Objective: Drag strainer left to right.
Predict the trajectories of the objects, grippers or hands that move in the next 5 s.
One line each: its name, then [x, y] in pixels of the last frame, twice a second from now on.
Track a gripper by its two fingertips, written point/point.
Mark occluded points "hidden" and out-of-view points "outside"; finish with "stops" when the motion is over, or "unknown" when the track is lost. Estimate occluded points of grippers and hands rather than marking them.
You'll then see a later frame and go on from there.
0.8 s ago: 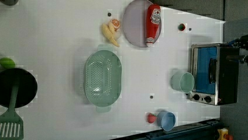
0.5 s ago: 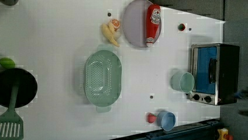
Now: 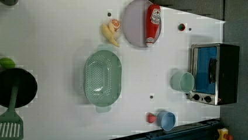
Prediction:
green strainer: [102, 79] [102, 79] [102, 79] [102, 79] [102, 79] [104, 79] [107, 79] [119, 77] [132, 78] [143, 75] [152, 72]
robot gripper: outside [164, 82]/[180, 96] [126, 81]/[138, 97] [107, 74]/[114, 93] [105, 75]/[110, 93] [108, 72]/[112, 89] [113, 67]/[115, 85] [125, 68]/[126, 85] [136, 68]/[138, 85] [147, 66]/[148, 82] [157, 64]/[157, 80]

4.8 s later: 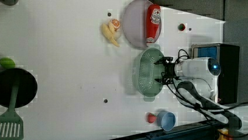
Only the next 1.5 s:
green strainer: [149, 72] [156, 73] [163, 73] [169, 73]
robot gripper: [154, 64]/[155, 80] [160, 64]/[161, 80] [167, 65]/[168, 80] [172, 65]/[174, 80]

